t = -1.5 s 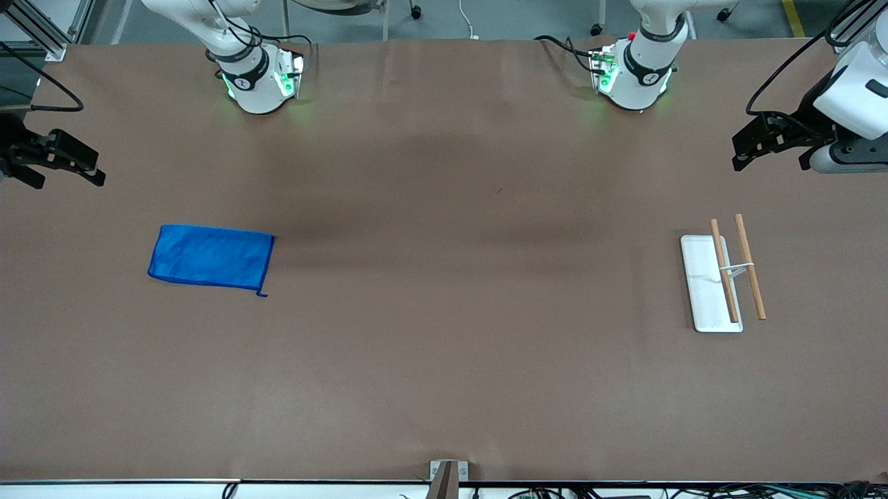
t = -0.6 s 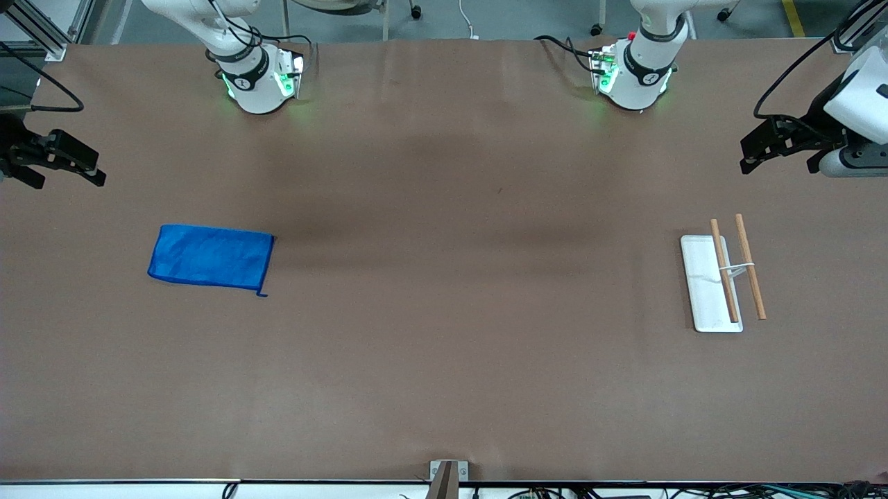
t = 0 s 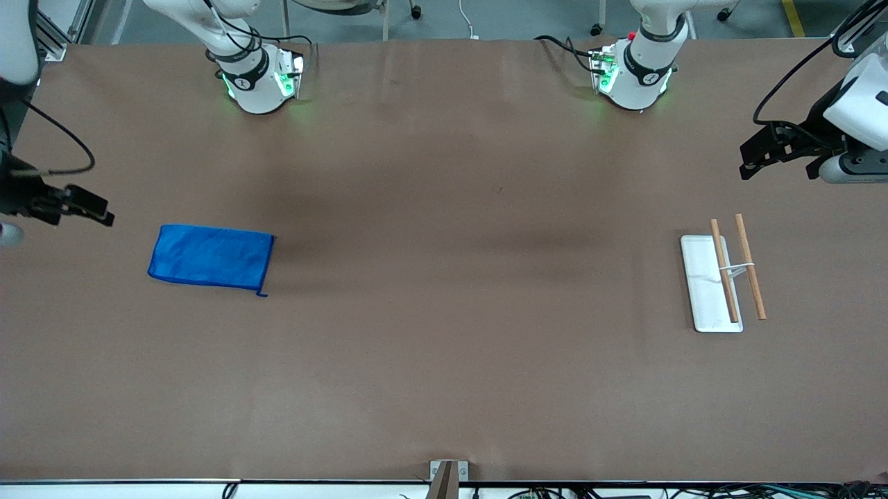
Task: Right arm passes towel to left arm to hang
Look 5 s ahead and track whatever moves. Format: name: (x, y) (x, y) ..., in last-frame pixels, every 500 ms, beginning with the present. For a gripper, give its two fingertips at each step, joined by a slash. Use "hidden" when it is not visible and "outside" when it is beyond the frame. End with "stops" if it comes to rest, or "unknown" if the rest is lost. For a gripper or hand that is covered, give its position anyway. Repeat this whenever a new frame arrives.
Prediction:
blue towel: (211, 256) (211, 256) (211, 256) (211, 256) (213, 256) (217, 256) (219, 256) (225, 253) (241, 244) (297, 233) (352, 221)
robot's left gripper: (744, 175)/(804, 175) (742, 177)/(803, 176) (754, 180)/(814, 178) (753, 181)/(813, 179) (751, 181)/(810, 179) (749, 180)/(809, 179) (751, 183)/(811, 182) (741, 188)/(800, 187) (675, 183)/(716, 192) (621, 170)/(638, 196) (557, 168)/(550, 189)
robot's right gripper: (61, 220)/(110, 221) (114, 241)/(153, 245) (135, 250)/(168, 254) (156, 254)/(186, 257) (174, 257)/(204, 258) (184, 256)/(212, 257) (200, 255)/(205, 255) (209, 247)/(209, 247) (243, 244)/(243, 244) (293, 237)/(293, 237) (354, 220)/(354, 220)

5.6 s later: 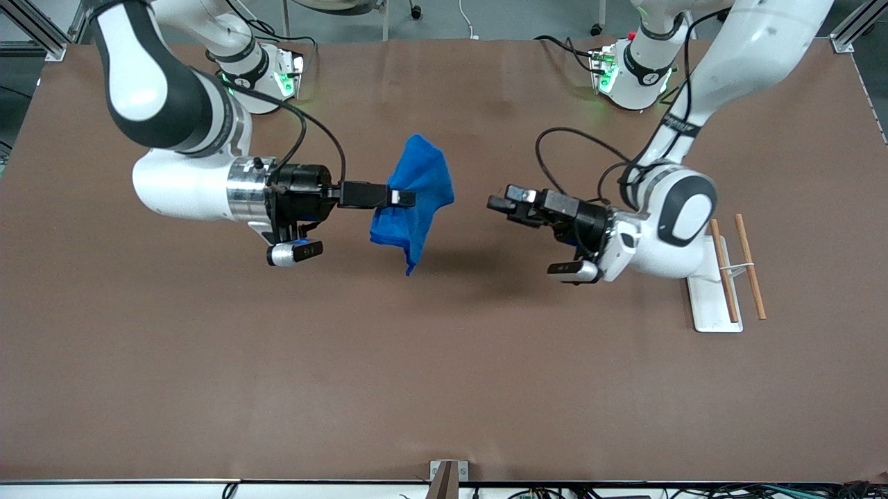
blue towel: (413, 200) (454, 178) (474, 167) (485, 172) (496, 202) (507, 253) (506, 279) (518, 288) (573, 290) (627, 291) (677, 280)
robot's left gripper: (505, 191)/(488, 200) (479, 201)/(454, 206) (493, 194)/(469, 198) (489, 198)/(487, 198) (504, 215)/(503, 215) (505, 252)/(505, 252) (504, 280)/(504, 280) (510, 289)/(511, 289) (540, 294)/(541, 294) (623, 290)/(624, 290) (688, 270)/(689, 270)
robot's right gripper: (425, 197)/(425, 197) (477, 168)/(477, 168) (489, 163)/(489, 163) (493, 162)/(493, 161) (483, 176)/(484, 176) (400, 239)/(401, 239) (310, 271)/(327, 271) (196, 278)/(229, 281) (130, 257)/(175, 260) (81, 219)/(131, 224) (60, 194)/(112, 198)

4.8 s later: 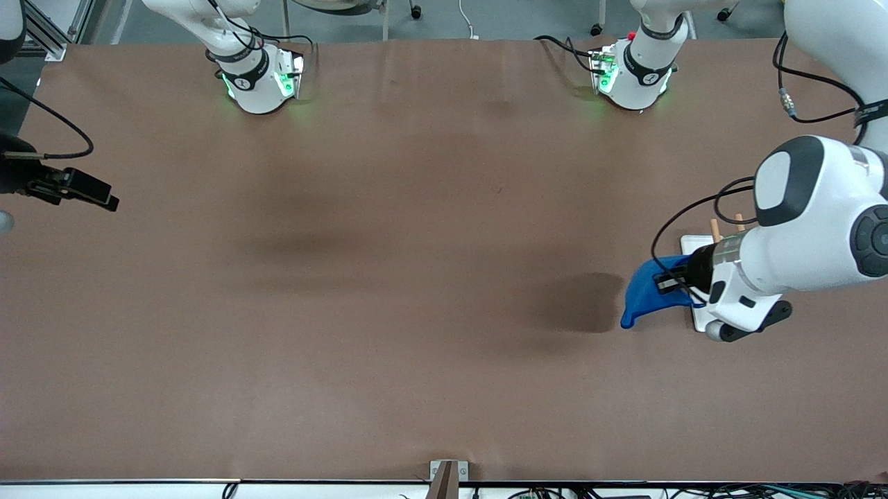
blue towel: (660, 287) (699, 272) (723, 269) (745, 266) (756, 266) (760, 266) (733, 266) (724, 267) stops
robot's left gripper: (656, 280)/(657, 279) (717, 262)/(718, 261) (750, 260)/(751, 260) (788, 258)/(789, 258) (806, 262)/(807, 262) (815, 266)/(816, 266) (806, 269)/(830, 265) (831, 274)/(879, 270) (856, 254)/outside (841, 223)/outside (810, 172)/(881, 174)

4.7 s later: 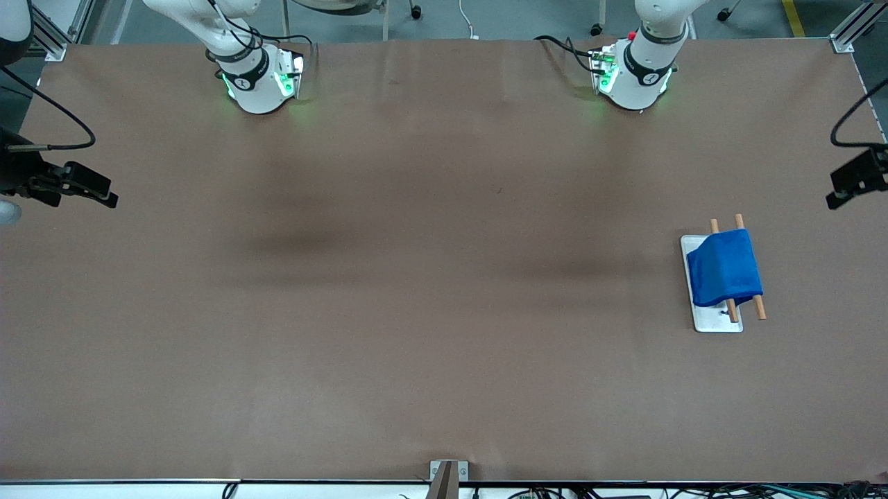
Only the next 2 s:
robot's left gripper: (831, 206)/outside (796, 159)/(866, 161) (765, 142)/(828, 144) (746, 145)/(809, 148) (751, 148)/(814, 150)

